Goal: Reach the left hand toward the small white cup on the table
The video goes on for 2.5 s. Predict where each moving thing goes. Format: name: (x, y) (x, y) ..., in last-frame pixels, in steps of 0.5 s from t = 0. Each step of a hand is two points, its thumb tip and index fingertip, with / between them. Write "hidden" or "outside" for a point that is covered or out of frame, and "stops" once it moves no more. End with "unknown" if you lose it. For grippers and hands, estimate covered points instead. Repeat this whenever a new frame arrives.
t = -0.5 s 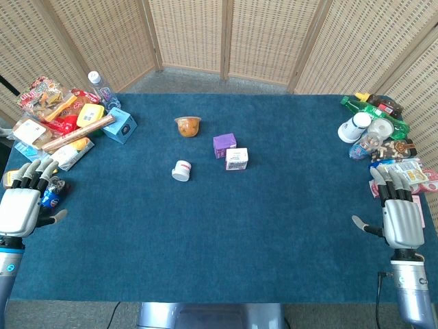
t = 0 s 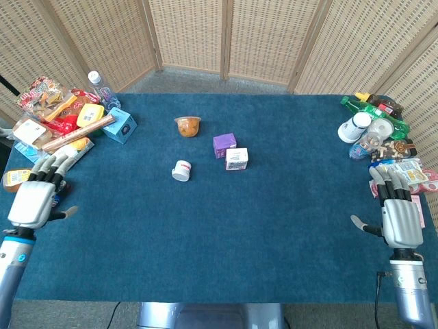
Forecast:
left hand: (77, 208)/(74, 159) (136, 192)/(147, 147) (169, 189)/(181, 147) (176, 189)/(187, 149) (181, 189)/(190, 159) (181, 186)/(188, 160)

